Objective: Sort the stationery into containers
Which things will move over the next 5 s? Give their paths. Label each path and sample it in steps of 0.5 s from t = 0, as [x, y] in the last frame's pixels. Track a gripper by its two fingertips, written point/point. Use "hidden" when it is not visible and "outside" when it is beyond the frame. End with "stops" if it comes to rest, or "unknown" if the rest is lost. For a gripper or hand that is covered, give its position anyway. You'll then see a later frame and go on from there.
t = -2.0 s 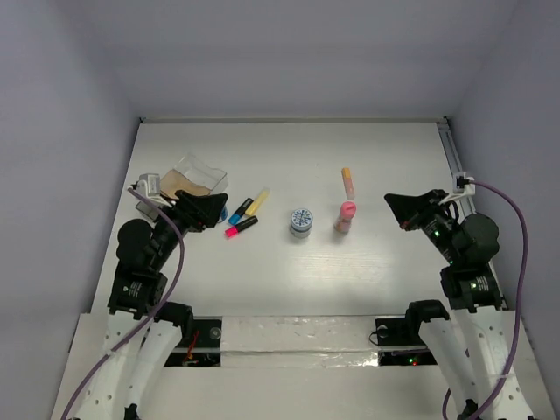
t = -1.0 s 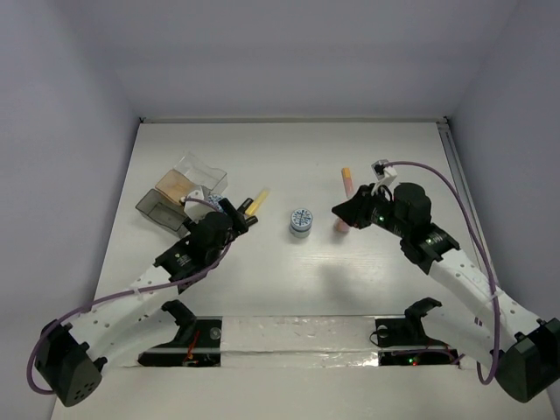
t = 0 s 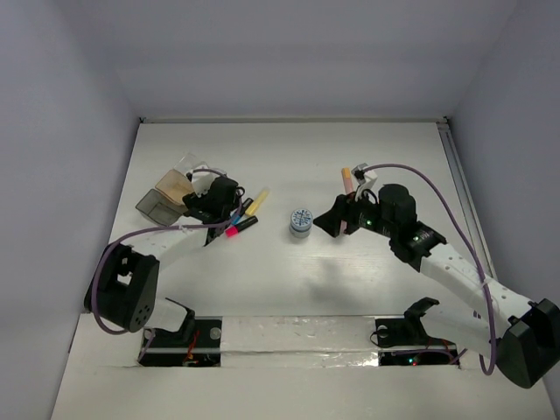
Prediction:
robot's left gripper: [205, 209]/[228, 197] [206, 207]/[227, 196] [205, 196]/[223, 186] [157, 194]/[173, 179] [148, 209]/[164, 195] [145, 207]/[160, 194] [140, 203]/[162, 184] [215, 173]/[217, 172] [283, 218]/[313, 223] [288, 215]/[315, 220] [274, 212]/[294, 215]
robot's right gripper: [313, 221]/[327, 213] [312, 223]/[326, 215] [312, 223]/[326, 216] [315, 221]/[329, 212] [316, 220]/[330, 212] [316, 221]/[331, 213] [317, 220]/[332, 212] [337, 211]/[337, 211] [337, 204]/[363, 201] [336, 205]/[362, 202] [335, 207]/[359, 203]

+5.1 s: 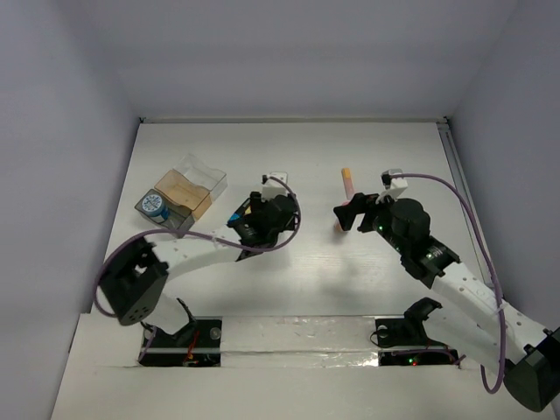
pink-capped bottle: [346, 217] [346, 217] [346, 217] [346, 217] [346, 217] [346, 217] hidden hidden hidden [179, 184] [185, 191]
robot's left gripper: [266, 210]/[287, 211] [168, 193]/[187, 180] [158, 211]/[174, 197] [157, 214]/[171, 200] [163, 201]/[178, 187] [310, 209]/[318, 210] [338, 203]/[363, 211] [341, 206]/[355, 211] [297, 181]/[310, 183] [164, 159]/[176, 152] [172, 183]/[183, 177]
robot's right gripper: [335, 207]/[359, 203] [335, 208]/[358, 204] [335, 210]/[359, 206] [338, 210]/[355, 207] [351, 205]/[354, 205] [394, 198]/[394, 198] [389, 197]/[408, 202] [389, 197]/[408, 202] [381, 198]/[400, 201] [366, 203]/[384, 204] [363, 204]/[382, 205]

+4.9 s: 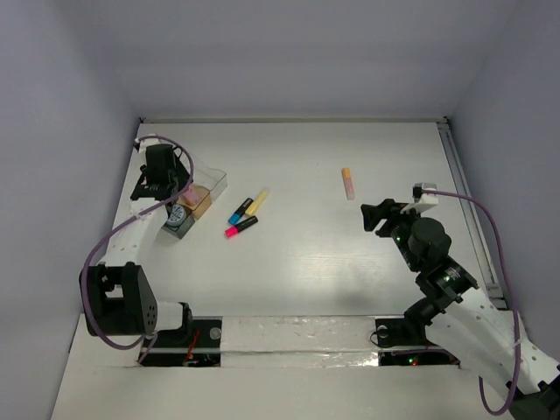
orange highlighter: [348, 184] [348, 184] [348, 184] [348, 184] [337, 182] [287, 176] [240, 170] [207, 165] [206, 168] [202, 183] hidden
robot's left gripper: [171, 183]/[183, 176] [172, 194]/[191, 182] [154, 186]/[182, 169] [182, 179]/[188, 177] [194, 194]/[198, 194] [202, 197]/[207, 197] [195, 196]/[201, 195] [196, 196]/[202, 196] [196, 196]/[202, 196] [193, 196]/[204, 195] [218, 196]/[221, 196]
robot's right gripper: [363, 204]/[382, 205] [362, 204]/[381, 205] [364, 207]/[364, 207] [345, 203]/[366, 204] [344, 188]/[361, 189] [326, 187]/[331, 186] [219, 173]/[223, 171] [206, 173]/[211, 172] [205, 176]/[209, 174] [199, 177]/[213, 171] [269, 170]/[269, 170]

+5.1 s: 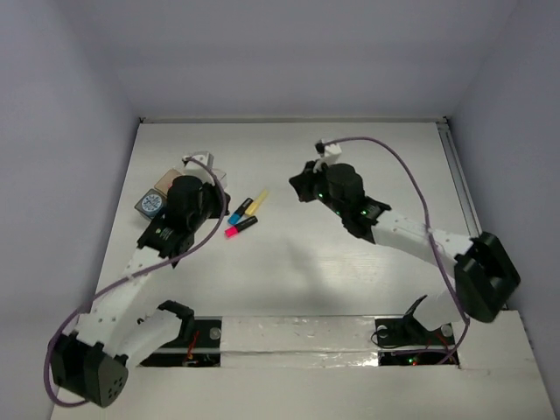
pink and black highlighter: [242, 227] [242, 227] [242, 227] [245, 229] [253, 214] [223, 164] [202, 157] [203, 166] [206, 178] [207, 183] [207, 183]
robot's left gripper: [226, 196]/[229, 196] [237, 216]/[250, 219] [238, 221]/[253, 225] [241, 225]/[251, 228] [253, 218]/[261, 220] [201, 153]/[208, 149] [197, 154]/[202, 149] [195, 166]/[200, 160] [190, 175]/[203, 162] [248, 165]/[250, 164] [263, 196]/[273, 197]
robot's right gripper: [289, 180]/[289, 180] [340, 204]/[350, 203] [337, 210]/[347, 208] [337, 212]/[346, 210] [337, 211]/[349, 209] [335, 214]/[347, 212] [333, 215]/[345, 213] [332, 217]/[343, 215] [331, 218]/[343, 215] [340, 214]/[340, 214] [343, 213]/[345, 213]

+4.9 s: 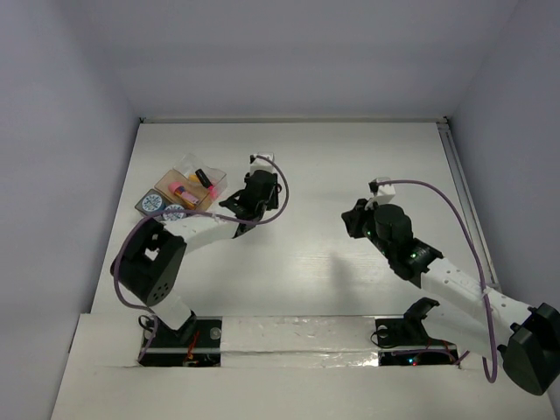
yellow highlighter: hidden hidden hidden [259, 199] [217, 152] [207, 161] [197, 170] [194, 176] [195, 179] stops
robot's left gripper: [263, 193]/[273, 193] [263, 195]/[273, 197] [257, 196]/[268, 197] [263, 195]/[270, 196] [203, 137]/[209, 134] [183, 157]/[188, 152] [187, 169]/[192, 164] [188, 171]/[194, 163] [188, 172]/[195, 162] [163, 148]/[173, 139] [166, 177]/[182, 170]
robot's right gripper: [343, 213]/[345, 213] [341, 215]/[345, 215] [339, 217]/[343, 217] [339, 217]/[343, 217] [320, 223]/[324, 222] [262, 218]/[281, 213] [238, 213]/[259, 208] [235, 207]/[255, 202] [233, 208]/[253, 201] [236, 208]/[253, 201] [244, 214]/[256, 209]

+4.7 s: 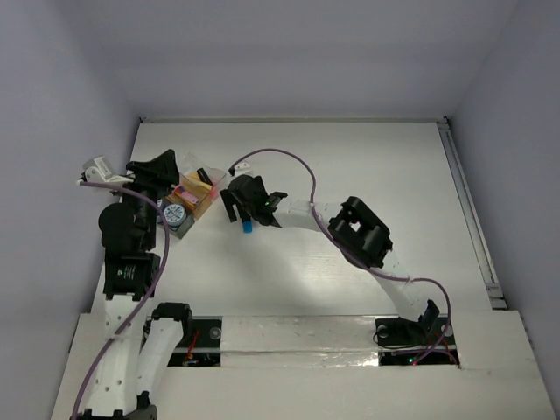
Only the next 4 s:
blue and black highlighter: [245, 217] [242, 215] [240, 214] [214, 177] [202, 160] [203, 163] [204, 166] [206, 170] [208, 174]
robot's left gripper: [159, 157]/[171, 149] [171, 184]/[188, 178] [178, 185]/[195, 181] [185, 188]/[203, 184] [187, 188]/[205, 185] [188, 189]/[206, 185] [188, 189]/[206, 185] [184, 186]/[201, 182] [191, 178]/[212, 179]
robot's right gripper: [234, 211]/[256, 202] [246, 214]/[251, 212] [241, 213]/[246, 211] [202, 154]/[207, 152] [197, 157]/[202, 154] [196, 155]/[200, 153] [193, 160]/[204, 154] [220, 167]/[220, 167] [329, 178]/[342, 174]

